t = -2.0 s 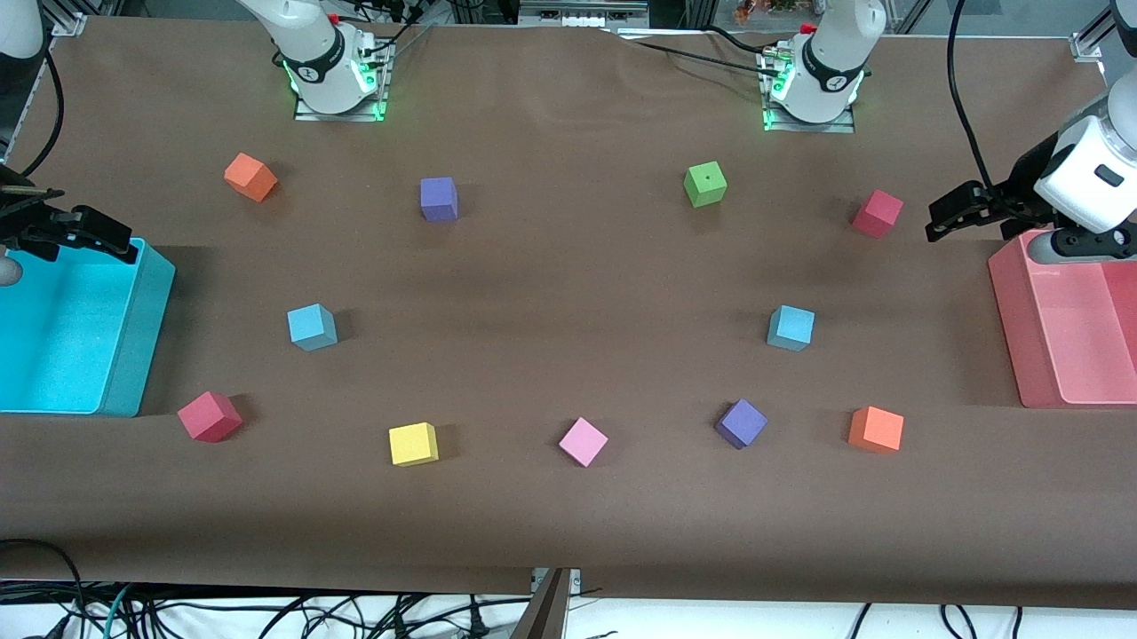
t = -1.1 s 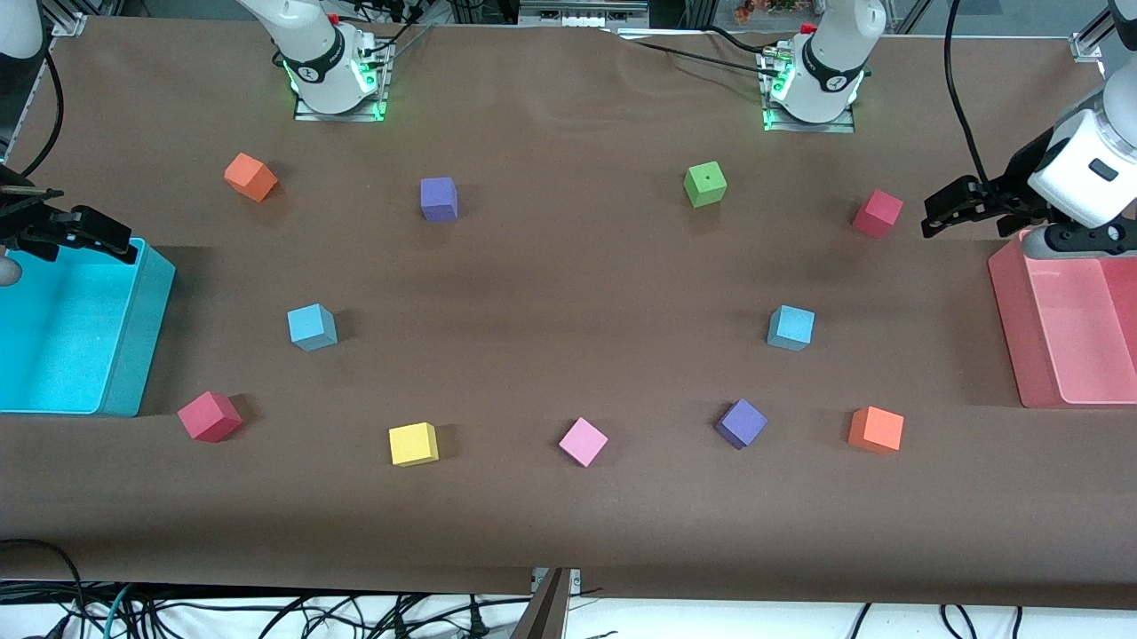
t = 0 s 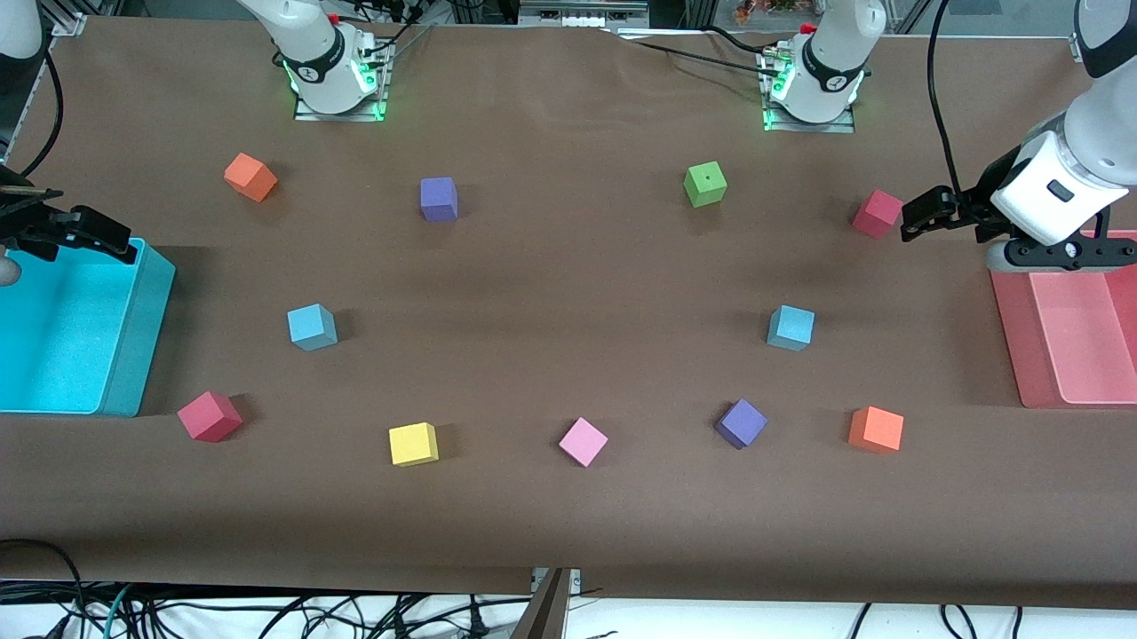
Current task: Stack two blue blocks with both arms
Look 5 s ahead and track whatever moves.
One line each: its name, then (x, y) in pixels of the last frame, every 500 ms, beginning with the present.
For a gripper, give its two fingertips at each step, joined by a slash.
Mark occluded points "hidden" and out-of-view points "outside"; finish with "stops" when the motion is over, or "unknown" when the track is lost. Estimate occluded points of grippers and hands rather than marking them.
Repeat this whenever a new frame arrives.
light blue block: (311, 327) (311, 327) (311, 327) (311, 327) (311, 327) (312, 327) (313, 328) (314, 328) (314, 330) (341, 345) (409, 337)
robot's right gripper: (59, 255)/(131, 258) (59, 255)/(131, 258) (59, 255)/(131, 258) (70, 261)/(141, 263) (178, 302)/(237, 299) (244, 334)/(295, 324) (270, 333)/(317, 320) (279, 331)/(324, 318) (292, 330)/(318, 322) (314, 346)/(342, 337) (403, 337)/(431, 332)

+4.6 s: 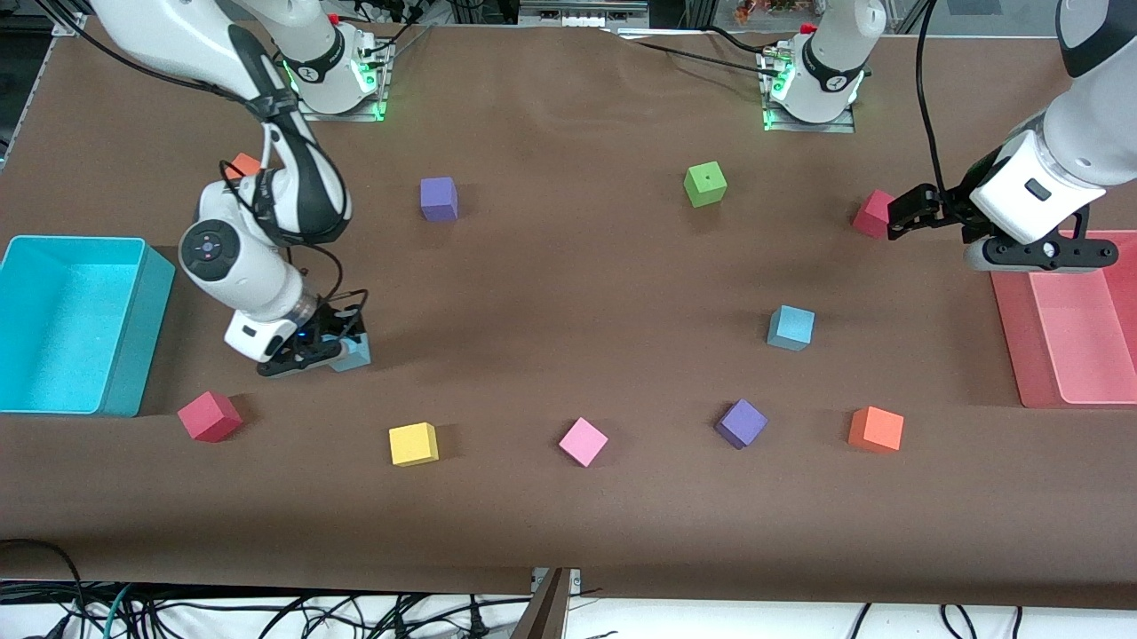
light blue block: (348, 350) (427, 333) (505, 317) (572, 302) (578, 295) (585, 289) stops
robot's left gripper: (892, 232)/(960, 235) (891, 232)/(959, 235) (889, 231)/(957, 234) (886, 231)/(955, 234) (886, 231)/(954, 234) (886, 231)/(954, 234) (878, 236)/(945, 239) (867, 244)/(930, 246) (867, 243)/(930, 245) (860, 248)/(922, 251) (816, 283)/(873, 290)
robot's right gripper: (327, 347)/(356, 339) (426, 333)/(454, 329) (503, 318)/(528, 317) (560, 293)/(585, 293) (575, 281)/(599, 282) (563, 285)/(609, 281) (506, 312)/(551, 288) (484, 333)/(520, 298) (492, 329)/(522, 293) stops

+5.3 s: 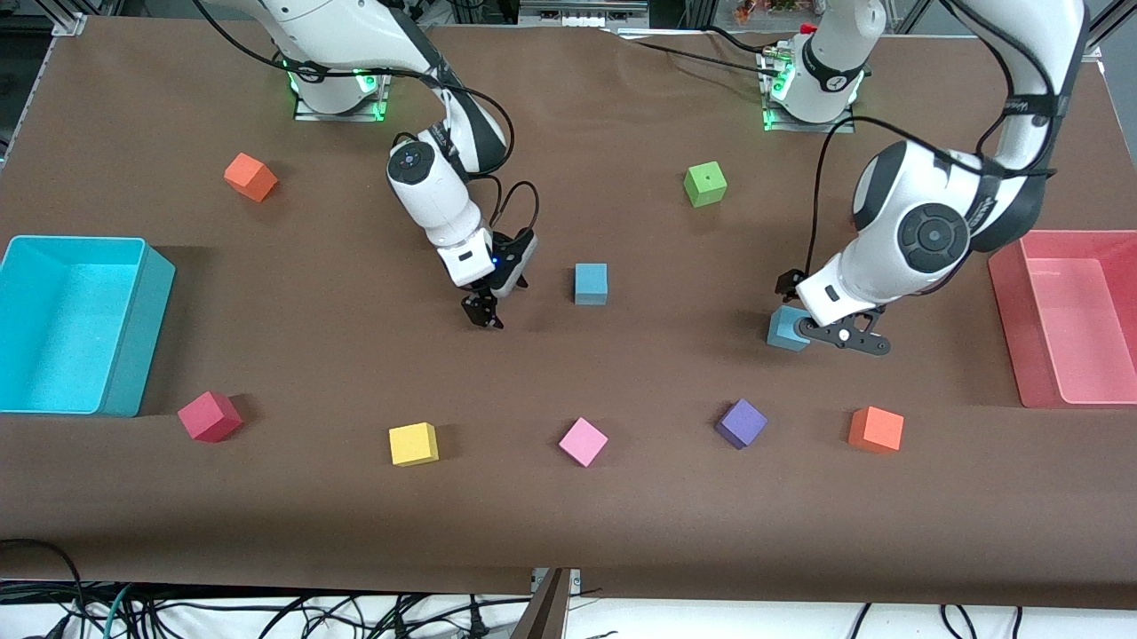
light blue block: (791, 327) (789, 328) (789, 328) (785, 327) (782, 325) (755, 317) (710, 302) (664, 292) (618, 285) (604, 283) (600, 281)
robot's left gripper: (788, 296)/(839, 310) (769, 315)/(816, 330) (773, 317)/(819, 328) (775, 321)/(806, 328) (776, 325)/(803, 325) (757, 319)/(782, 309) (703, 307)/(722, 287) (655, 302)/(670, 276) (608, 297)/(618, 270) (599, 295)/(608, 269) (590, 288)/(600, 262)
robot's right gripper: (498, 326)/(520, 288) (511, 313)/(534, 276) (513, 314)/(536, 278) (518, 315)/(538, 276) (538, 302)/(555, 262) stops

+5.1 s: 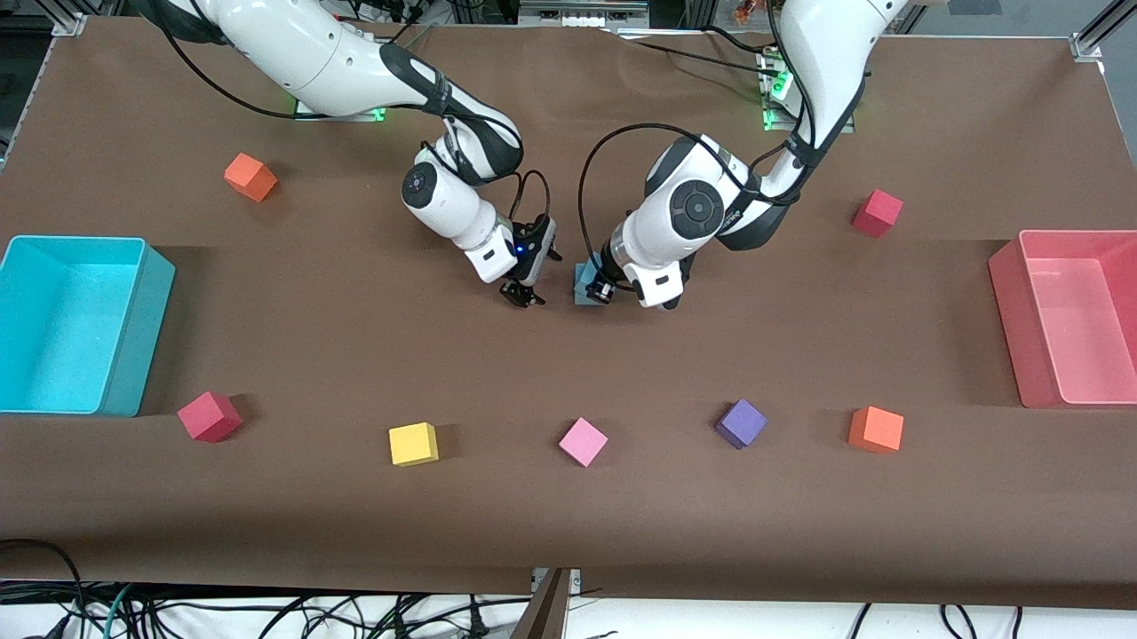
robot's left gripper: (589, 287)/(600, 262) (586, 284)/(596, 258) (586, 282)/(596, 257) (582, 282)/(595, 252) (580, 286)/(598, 244) (608, 301)/(626, 257) (672, 316)/(706, 278) (728, 323)/(777, 300) (783, 308)/(844, 303) (887, 249)/(956, 260) (931, 218)/(1002, 228)
robot's right gripper: (540, 301)/(555, 262) (539, 302)/(555, 262) (537, 306)/(553, 266) (535, 305)/(551, 266) (535, 305)/(551, 266) (535, 305)/(551, 266) (535, 305)/(551, 266) (535, 305)/(551, 266) (541, 302)/(555, 262) (495, 317)/(510, 274) (365, 357)/(390, 313)

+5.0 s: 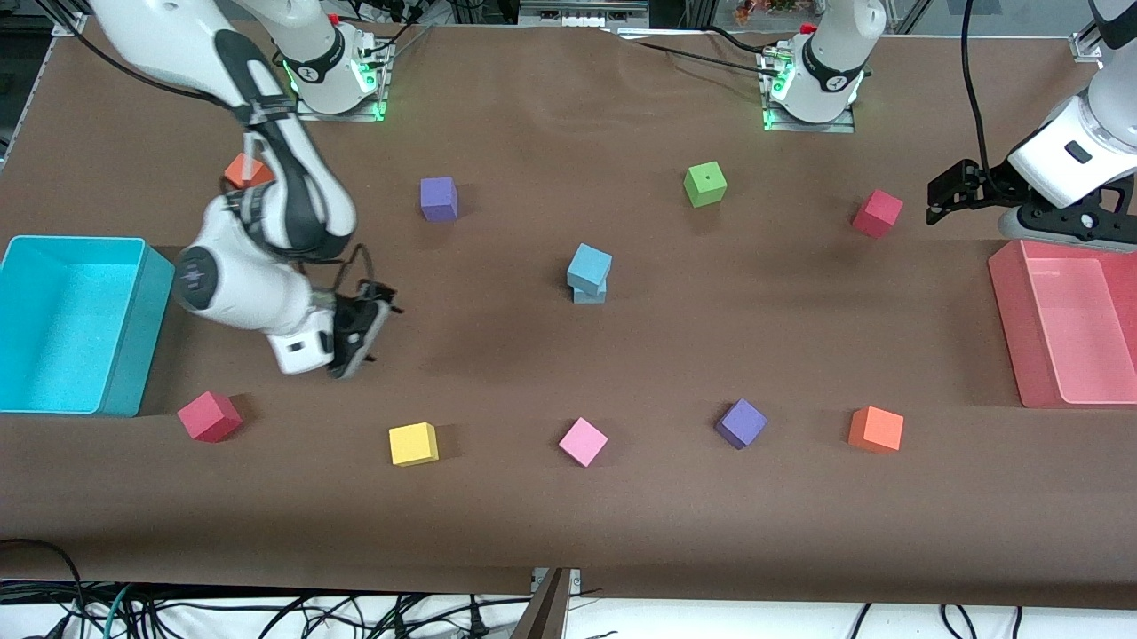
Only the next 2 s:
robot's right gripper: (368, 356)/(393, 313) (261, 381)/(294, 336) (135, 401)/(189, 361) (60, 333)/(128, 315) (43, 263)/(110, 264)

